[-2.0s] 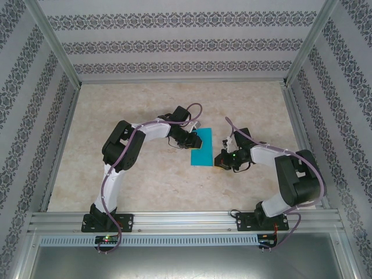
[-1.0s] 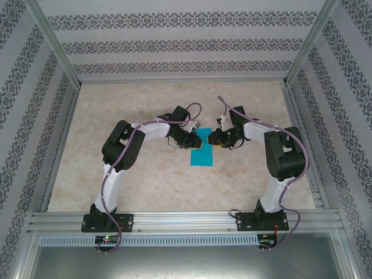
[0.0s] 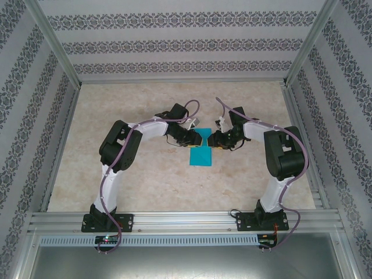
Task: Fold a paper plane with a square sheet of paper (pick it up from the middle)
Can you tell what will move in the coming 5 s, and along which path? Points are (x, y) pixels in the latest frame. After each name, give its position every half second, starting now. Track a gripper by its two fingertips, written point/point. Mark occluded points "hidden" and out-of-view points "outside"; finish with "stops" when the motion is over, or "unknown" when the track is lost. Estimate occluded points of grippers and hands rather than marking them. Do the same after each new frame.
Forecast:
teal sheet of paper: (201, 147) (201, 147) (201, 147) (201, 147) (199, 144) (198, 142) stops
robot's left gripper: (197, 146)/(201, 145) (196, 142)/(202, 141) (188, 142)/(197, 142) (184, 151)/(193, 148) (187, 144)/(195, 140) (192, 137)/(198, 133) (197, 136)/(202, 132) (199, 136)/(203, 133) (200, 139)/(203, 136) (200, 141)/(203, 139) (200, 141)/(202, 139)
robot's right gripper: (208, 145)/(213, 146) (207, 147)/(212, 148) (204, 148)/(206, 148) (204, 149)/(204, 149) (202, 141)/(202, 141) (200, 135)/(200, 135) (201, 131)/(201, 131) (203, 135)/(203, 135) (204, 135)/(204, 135) (204, 136)/(204, 136) (205, 139)/(206, 139)

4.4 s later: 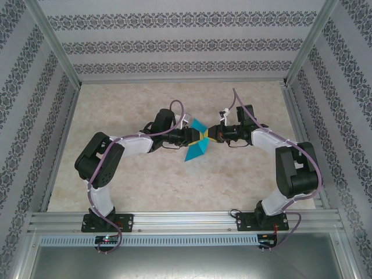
teal sheet of paper: (198, 141) (198, 140) (199, 139) (200, 138) (203, 134) (203, 134) (202, 135) (220, 141) (222, 149) (210, 151) (207, 150)
robot's left gripper: (200, 140)/(203, 139) (200, 141)/(203, 139) (201, 141)/(202, 140) (201, 138)/(203, 137) (203, 135)/(205, 134) (203, 136)/(204, 135) (201, 137)/(205, 134) (191, 135)/(198, 131) (173, 153)/(182, 150) (165, 162)/(174, 158) (166, 163)/(176, 159)
robot's right gripper: (204, 136)/(204, 136) (205, 138)/(205, 139) (207, 139)/(211, 141) (208, 141)/(213, 148) (202, 141)/(204, 149) (203, 142)/(204, 145) (206, 145)/(206, 145) (219, 144)/(219, 144) (226, 153)/(226, 153) (201, 163)/(206, 161) (196, 156)/(204, 156)

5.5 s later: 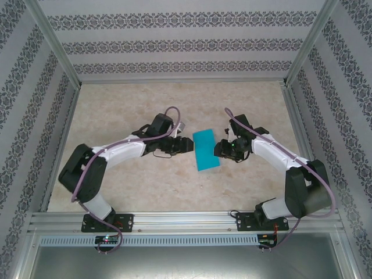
robot's left gripper: (187, 151)/(194, 149) (197, 150)/(204, 150) (198, 153)/(205, 152) (199, 153)/(205, 153) (199, 153)/(206, 153) (201, 154)/(208, 153) (201, 149)/(206, 148) stops
robot's right gripper: (216, 155)/(224, 157) (214, 160)/(220, 162) (213, 159)/(215, 160) (212, 159)/(213, 160) (208, 157)/(209, 157) (208, 158)/(208, 159) (208, 156)/(208, 157) (207, 156)/(208, 157) (205, 155)/(206, 156) stops

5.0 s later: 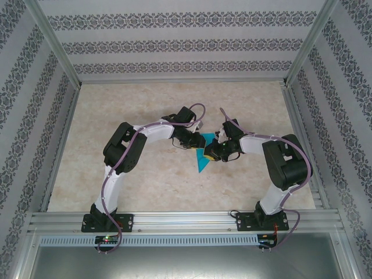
robot's left gripper: (200, 148)/(204, 148) (199, 147)/(204, 147) (199, 147)/(204, 147) (200, 147)/(204, 147) (200, 147)/(204, 147) (198, 146)/(204, 145) (193, 142)/(200, 140) (187, 154)/(193, 153) (197, 158)/(201, 157) (201, 164)/(204, 164) (199, 164)/(203, 164)

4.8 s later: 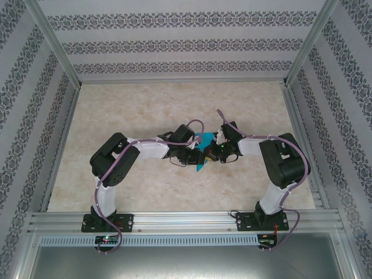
robot's left gripper: (201, 163)/(204, 163) (199, 164)/(202, 165) (198, 165)/(202, 166) (198, 165)/(201, 166) (198, 165)/(201, 166) (198, 165)/(202, 166) (198, 165)/(202, 167) (194, 165)/(199, 168) (193, 167)/(199, 170) (196, 165)/(202, 167) (196, 165)/(201, 167)
robot's right gripper: (203, 157)/(203, 157) (203, 157)/(203, 157) (203, 157)/(203, 157) (207, 153)/(207, 153) (210, 154)/(210, 154) (212, 157)/(212, 157) stops

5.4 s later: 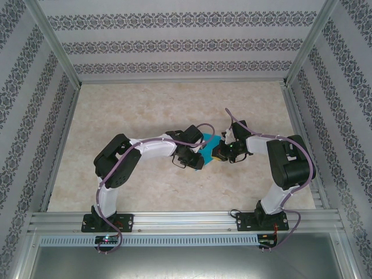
robot's right gripper: (212, 157)/(212, 157) (212, 156)/(212, 156) (212, 157)/(212, 157) (212, 157)/(212, 157) (212, 157)/(212, 157) (212, 156)/(212, 156) (212, 156)/(212, 156) (214, 156)/(214, 156) (218, 154)/(218, 154) (219, 152)/(219, 152) (221, 149)/(221, 149)

